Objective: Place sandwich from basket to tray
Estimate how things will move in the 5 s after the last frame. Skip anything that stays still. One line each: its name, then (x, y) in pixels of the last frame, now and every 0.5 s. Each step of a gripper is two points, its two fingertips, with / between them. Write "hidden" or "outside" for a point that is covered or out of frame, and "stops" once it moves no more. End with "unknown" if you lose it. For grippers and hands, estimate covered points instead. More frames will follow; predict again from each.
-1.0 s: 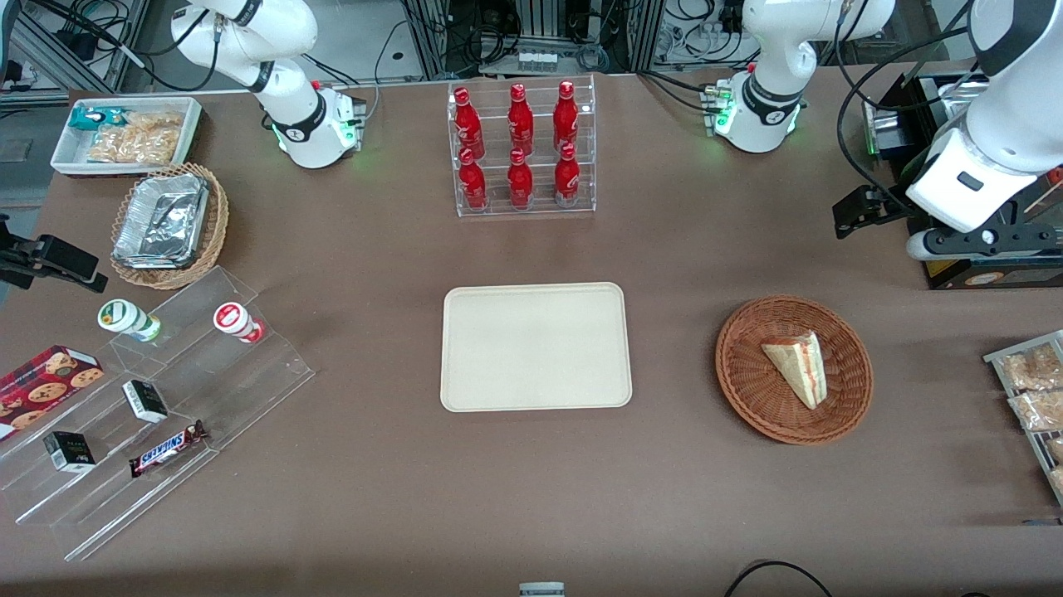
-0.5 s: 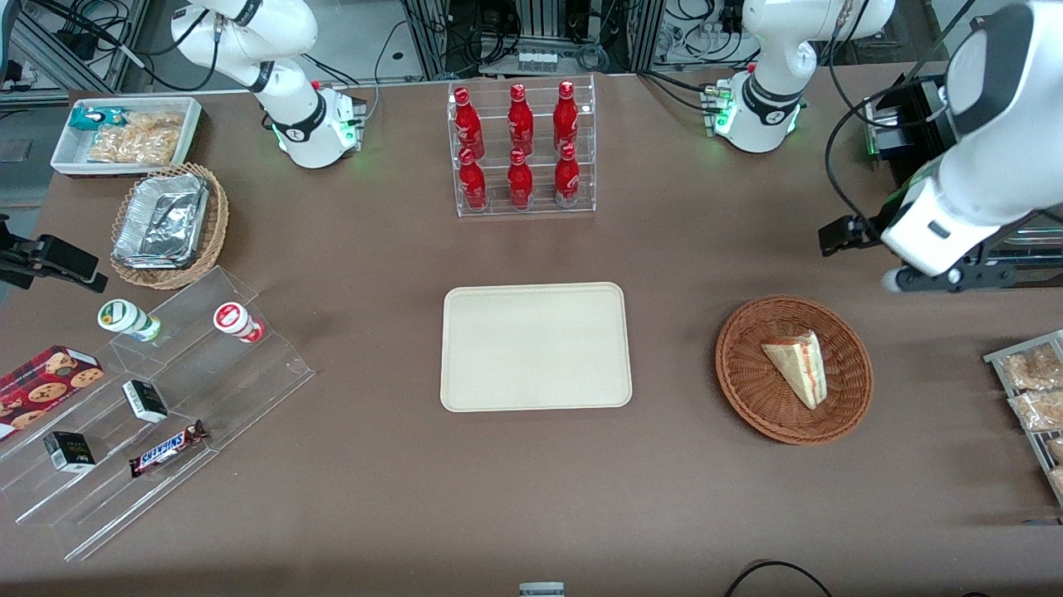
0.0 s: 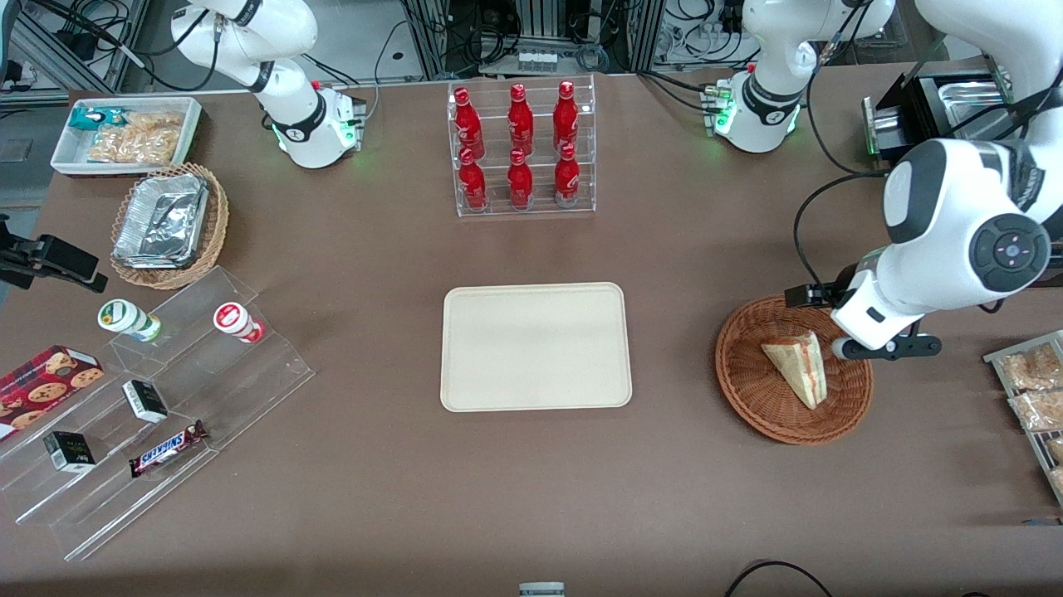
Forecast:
triangular sandwich: (799, 365) (799, 365) (799, 365) (799, 365) (795, 362) (737, 356) (643, 349) (560, 344) (548, 342) stops
gripper: (793, 303)/(848, 300) (785, 323)/(835, 319) (792, 341)/(834, 326) (783, 360)/(814, 335) (786, 359)/(802, 345) (751, 337)/(759, 336) (618, 323)/(625, 322) (553, 321)/(560, 320) (540, 324)/(553, 322) (536, 324)/(580, 314) (601, 324)/(649, 306)

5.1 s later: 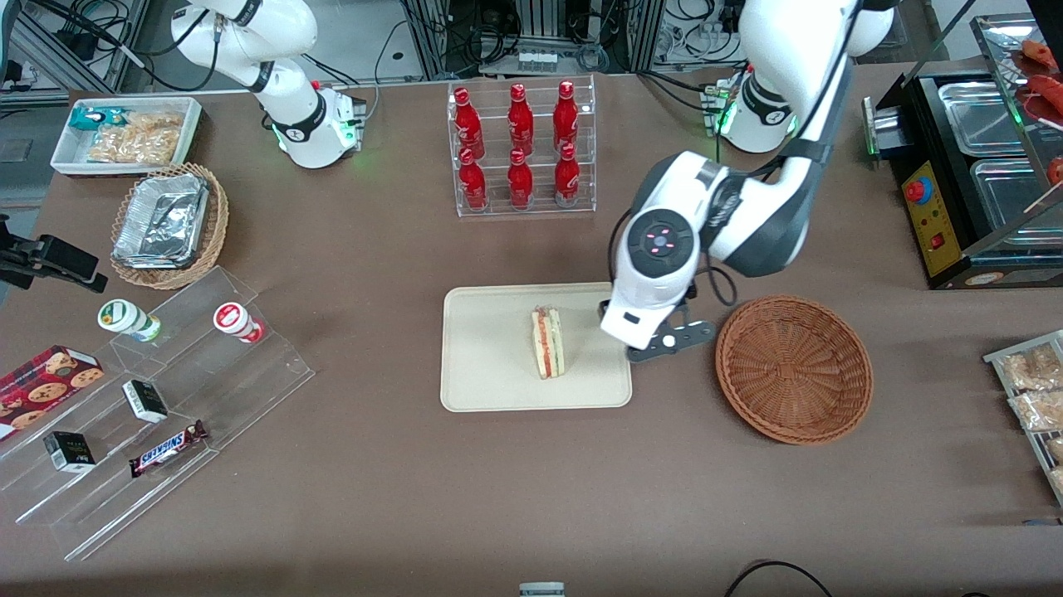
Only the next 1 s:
gripper: (621, 319)/(671, 302) (698, 287)/(754, 279) (802, 231)/(867, 234)

